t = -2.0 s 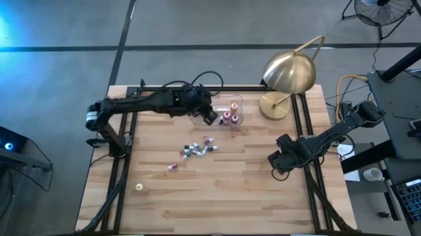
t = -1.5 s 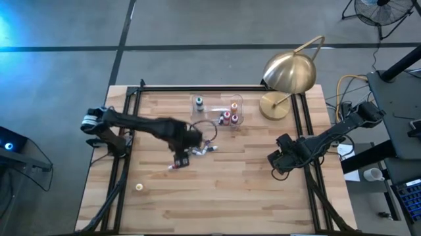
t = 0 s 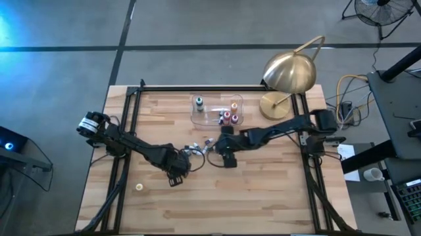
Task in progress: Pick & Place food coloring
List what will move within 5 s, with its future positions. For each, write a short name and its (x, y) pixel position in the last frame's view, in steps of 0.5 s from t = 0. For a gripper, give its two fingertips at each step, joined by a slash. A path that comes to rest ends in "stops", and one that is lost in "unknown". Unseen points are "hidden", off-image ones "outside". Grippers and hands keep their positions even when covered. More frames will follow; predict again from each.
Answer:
small green food coloring bottle: (212, 149) hidden hidden hidden (218, 110) (217, 110) (216, 111) hidden (213, 109) stops
small purple food coloring bottle: (209, 141) hidden hidden (209, 141) (209, 141) hidden hidden hidden hidden (214, 122) (215, 122)
robot's right gripper: (219, 153)/(219, 145) (212, 157)/(211, 149) (212, 151)/(212, 149) (216, 118)/(220, 112) (211, 144)/(208, 135) (208, 146)/(206, 140) (210, 148)/(209, 144) (208, 118)/(209, 115) (218, 117)/(222, 108) (236, 128)/(241, 119) (234, 131)/(240, 122)

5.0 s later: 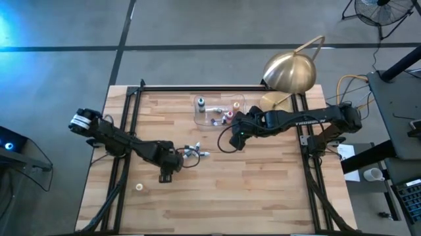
small orange food coloring bottle: (184, 151) (184, 151) (184, 151) (187, 149) (201, 137) (216, 126) (224, 119) (224, 119) (224, 119) (224, 119) hidden
robot's left gripper: (175, 163)/(175, 170) (190, 143)/(191, 144) (200, 105)/(204, 116) (185, 143)/(186, 154) (185, 146)/(187, 153) (188, 150)/(189, 153) (205, 105)/(207, 108) (195, 118)/(197, 128) (178, 144)/(180, 153) (170, 142)/(172, 151) (171, 143)/(173, 152)
robot's right gripper: (234, 131)/(240, 122) (236, 130)/(242, 121) (238, 128)/(245, 120) (236, 131)/(242, 123) (232, 135)/(238, 126) (233, 135)/(238, 126) (234, 132)/(240, 123) (232, 136)/(237, 127) (212, 155)/(213, 145) (203, 159)/(203, 151) (202, 131)/(203, 129)

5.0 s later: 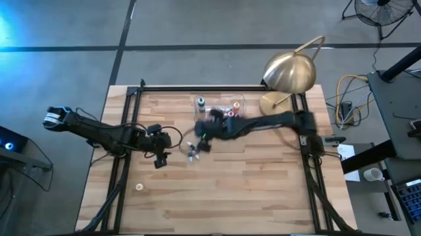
small blue food coloring bottle: (190, 157) (190, 157) hidden hidden hidden (211, 122) stops
robot's left gripper: (171, 143)/(173, 152) (180, 149)/(180, 158) (192, 154)/(188, 163) (194, 153)/(192, 157) (211, 113)/(211, 116) (198, 131)/(195, 140) (195, 142)/(192, 151) stops
robot's right gripper: (202, 131)/(203, 129) (217, 109)/(225, 98) (231, 126)/(239, 115) (232, 127)/(239, 118) (233, 125)/(239, 116) (233, 127)/(240, 117) (221, 135)/(227, 126) (205, 154)/(208, 145) (197, 157)/(200, 148) (196, 153)/(200, 147) (194, 150)/(200, 146)

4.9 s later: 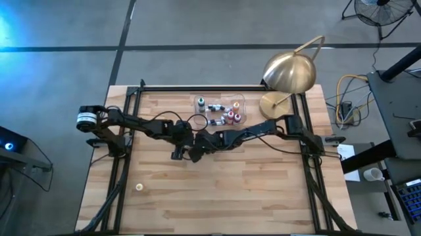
small blue food coloring bottle: (211, 122) (211, 122) hidden (211, 122) (211, 122) (210, 122) (204, 122) (203, 121) (202, 120) hidden hidden
small blue food coloring bottle: hidden hidden (189, 147) (190, 146) hidden (205, 113) (210, 121) stops
robot's left gripper: (192, 140)/(191, 148) (191, 140)/(190, 149) (192, 140)/(191, 148) (195, 140)/(195, 148) (197, 141)/(197, 143) (203, 104)/(206, 112) (199, 131)/(197, 141) (211, 139)/(207, 147) (207, 135)/(205, 140) (206, 137)/(206, 139) (210, 122)/(210, 124)
robot's right gripper: (194, 151)/(200, 147) (202, 149)/(203, 148) (212, 112)/(218, 107) (230, 106)/(239, 99) (230, 116)/(239, 110) (242, 115)/(251, 109) (232, 135)/(238, 128) stops

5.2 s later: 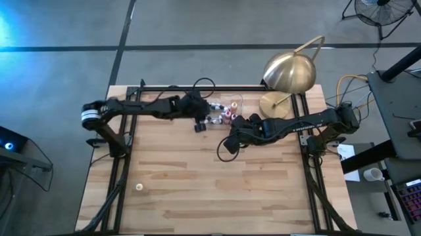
robot's left gripper: (209, 108)/(210, 110) (204, 107)/(205, 112) (157, 140)/(156, 146) (133, 181)/(133, 188) (132, 181)/(133, 189) (134, 178)/(134, 188) (139, 184)/(139, 194) (140, 187)/(140, 194) (145, 186)/(145, 191) (166, 137)/(167, 141) (199, 92)/(201, 95)
robot's right gripper: (230, 134)/(238, 127) (228, 133)/(235, 127) (218, 135)/(224, 126) (217, 138)/(221, 129) (216, 138)/(220, 129) (216, 137)/(220, 129) (216, 137)/(220, 128) (216, 136)/(221, 128) (216, 136)/(221, 128) (229, 122)/(234, 114) (234, 120)/(241, 113)

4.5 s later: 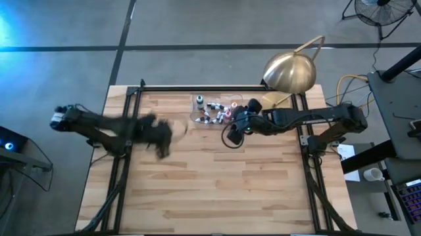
robot's left gripper: (166, 137)/(167, 141) (199, 92)/(201, 95) (211, 105)/(211, 108) (211, 106)/(212, 110) (214, 99)/(216, 105) (203, 105)/(204, 111) (179, 120)/(180, 125) (166, 128)/(162, 133) (170, 140)/(168, 144) (171, 145)/(170, 149) (171, 146)/(170, 149)
robot's right gripper: (229, 122)/(234, 114) (234, 120)/(241, 113) (238, 122)/(245, 116) (238, 124)/(246, 117) (239, 125)/(246, 119) (248, 124)/(255, 117) (265, 123)/(269, 115) (278, 132)/(276, 123) (265, 142)/(265, 132) (263, 143)/(263, 134) (266, 139)/(266, 130)

